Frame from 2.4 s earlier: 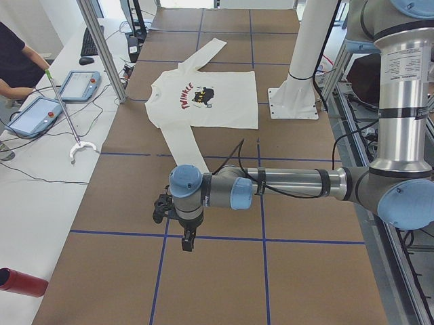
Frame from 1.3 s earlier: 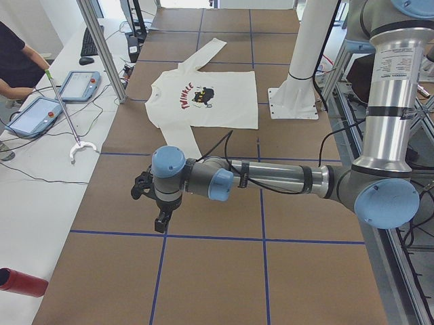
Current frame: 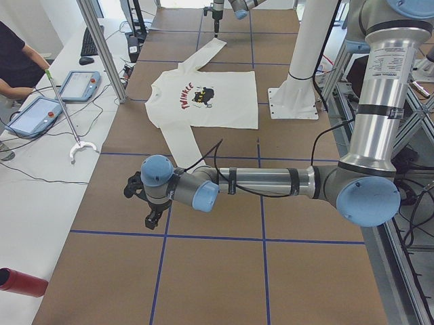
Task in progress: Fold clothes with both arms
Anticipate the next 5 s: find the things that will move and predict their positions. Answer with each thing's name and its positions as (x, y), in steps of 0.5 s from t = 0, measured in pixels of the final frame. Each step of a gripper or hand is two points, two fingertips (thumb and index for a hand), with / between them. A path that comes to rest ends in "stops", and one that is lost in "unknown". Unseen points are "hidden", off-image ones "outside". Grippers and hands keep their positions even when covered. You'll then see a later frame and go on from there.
hand on the right: (49, 68)/(47, 71) (49, 68)/(47, 71) (49, 68)/(47, 71) (49, 68)/(47, 71) (49, 68)/(47, 71) (49, 68)/(47, 71) (49, 68)/(47, 71) (49, 68)/(47, 71) (52, 63)/(52, 66) (56, 57)/(58, 59) (57, 53)/(60, 55)
robot's left gripper: (155, 223)/(168, 202) (154, 220)/(166, 199) (154, 217)/(165, 196) (154, 217)/(166, 196) (154, 216)/(165, 195) (153, 216)/(165, 195) (153, 214)/(165, 193) stops
robot's right gripper: (216, 38)/(216, 32) (219, 42)/(219, 36) (221, 43)/(220, 38) (221, 43)/(221, 39) (220, 43)/(220, 40) (219, 42)/(219, 42) (212, 41)/(212, 41) (191, 45)/(191, 45) (171, 55)/(171, 55) (169, 84)/(169, 84) (169, 92)/(169, 91)

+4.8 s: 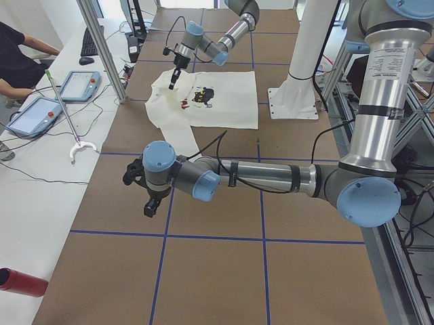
hand on the right: (59, 53)/(62, 55) (54, 53)/(57, 56) (50, 54)/(53, 57) (45, 55)/(48, 57) (44, 55)/(47, 57) (44, 54)/(47, 57) (43, 54)/(46, 57) (43, 54)/(46, 57) (48, 54)/(51, 56) (54, 53)/(56, 55) (58, 53)/(61, 55)
robot's left gripper: (153, 212)/(165, 191) (153, 211)/(165, 191) (154, 210)/(165, 189) (166, 193)/(171, 174) (186, 184)/(185, 166) (200, 186)/(196, 169) (201, 191)/(198, 175) (201, 193)/(198, 178) (202, 192)/(198, 178) (202, 192)/(199, 179) (202, 189)/(200, 182)
robot's right gripper: (170, 89)/(170, 89) (168, 97)/(168, 96) (172, 101)/(174, 97) (175, 85)/(179, 79) (177, 57)/(181, 49) (185, 36)/(187, 29) (189, 34)/(189, 27) stops

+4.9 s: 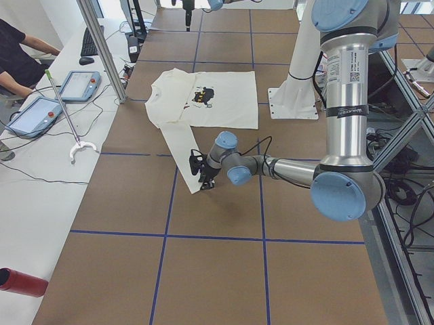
cream long-sleeve shirt: (198, 108) (198, 108) (198, 107) (199, 106) (199, 102) (200, 97) stops
robot's left gripper: (202, 189)/(200, 182) (202, 184)/(201, 183) (202, 174)/(202, 174) (188, 137)/(188, 136) (180, 84)/(180, 83) (175, 53)/(175, 53) (180, 64)/(180, 64) (191, 65)/(191, 65) (193, 65)/(193, 55) (193, 69)/(194, 57) (196, 92)/(200, 81)
robot's right gripper: (189, 32)/(189, 25) (188, 31)/(189, 25) (189, 30)/(190, 23) (196, 27)/(197, 21) (206, 24)/(207, 17) (208, 24)/(209, 18) (207, 24)/(208, 18) (206, 24)/(207, 18) (205, 24)/(207, 18) (205, 29)/(207, 24) (213, 45)/(216, 40)

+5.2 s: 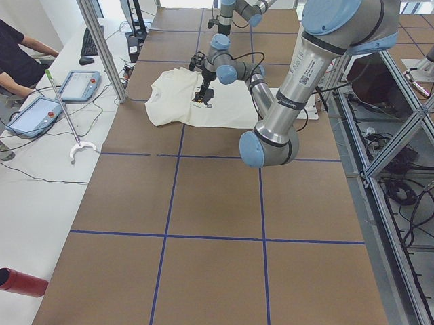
robot's left gripper: (200, 97)/(205, 86) (209, 88)/(215, 75) (211, 90)/(215, 78) (213, 93)/(217, 81) (218, 99)/(222, 86) (221, 97)/(225, 84) (221, 96)/(225, 83) (221, 97)/(225, 84) (239, 106)/(237, 93) (263, 116)/(258, 106) (259, 125)/(254, 115)
robot's right gripper: (219, 54)/(222, 48) (236, 63)/(239, 57) (245, 69)/(247, 63) (246, 71)/(248, 65) (248, 75)/(251, 68) (250, 77)/(253, 70) (252, 76)/(253, 72) (252, 73)/(252, 73) (250, 71)/(250, 71) (248, 70)/(248, 70) (247, 69)/(247, 69)

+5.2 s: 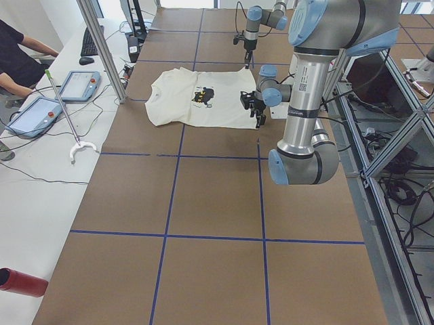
cream long-sleeve shirt: (202, 99) (202, 99) (202, 99) (202, 99) (202, 99) (202, 99) (203, 98) (204, 96) (211, 95) (221, 94) (219, 95)
robot's left gripper: (257, 128)/(252, 118) (256, 132)/(251, 122) (256, 130)/(252, 122) (256, 130)/(252, 122) (255, 131)/(252, 124) (254, 129)/(253, 127) (254, 127)/(254, 126) (256, 118)/(255, 117) (265, 104)/(265, 103) (278, 95)/(278, 95) (266, 93)/(265, 92)
robot's right gripper: (247, 69)/(247, 69) (247, 69)/(247, 69) (246, 69)/(246, 68) (246, 68)/(246, 68) (246, 68)/(246, 68) (246, 68)/(246, 68) (245, 68)/(245, 67) (246, 62)/(246, 62) (257, 51)/(257, 51) (267, 47)/(267, 47) (246, 48)/(246, 48)

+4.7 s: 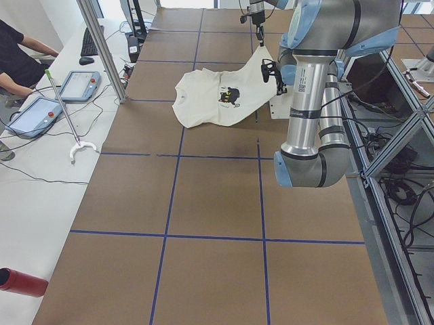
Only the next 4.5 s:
cream long-sleeve shirt: (224, 93) (216, 95) (207, 97) (206, 97) (204, 97) stops
robot's left gripper: (278, 95)/(278, 94) (255, 93)/(254, 92) (223, 99)/(223, 99) (210, 103)/(210, 103) (194, 112)/(194, 111) (185, 115)/(185, 115) (183, 117)/(183, 116) (182, 116)/(182, 116) (182, 119)/(181, 112) (183, 117)/(182, 105)
robot's right gripper: (262, 47)/(262, 47) (237, 50)/(237, 50) (213, 52)/(213, 52) (201, 53)/(201, 53) (195, 55)/(195, 55) (192, 58)/(193, 58) (190, 61)/(190, 61) (188, 62)/(189, 62) (188, 64)/(191, 62) (197, 68)/(202, 63)

